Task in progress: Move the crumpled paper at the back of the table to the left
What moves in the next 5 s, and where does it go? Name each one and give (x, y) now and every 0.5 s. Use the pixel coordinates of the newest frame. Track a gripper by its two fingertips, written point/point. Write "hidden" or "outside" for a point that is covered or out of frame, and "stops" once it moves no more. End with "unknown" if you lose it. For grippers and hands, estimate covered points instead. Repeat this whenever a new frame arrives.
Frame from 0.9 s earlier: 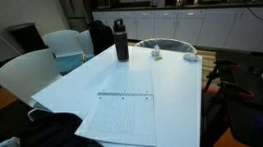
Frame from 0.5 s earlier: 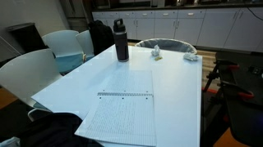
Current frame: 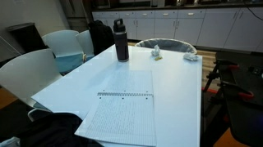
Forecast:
crumpled white paper: (156, 51) (156, 51) (156, 51) (156, 51) (156, 51) (156, 51) (154, 51) (150, 50) (150, 45) (160, 44) (164, 66)
gripper: outside (173, 0)/outside (171, 19)/(159, 18) (169, 22)/(157, 21) (166, 36)/(154, 35) (163, 45)/(152, 45) (159, 48)/(152, 48) (154, 48)/(154, 48) (152, 43)/(152, 43) (163, 38)/(162, 38) (168, 47)/(166, 48)

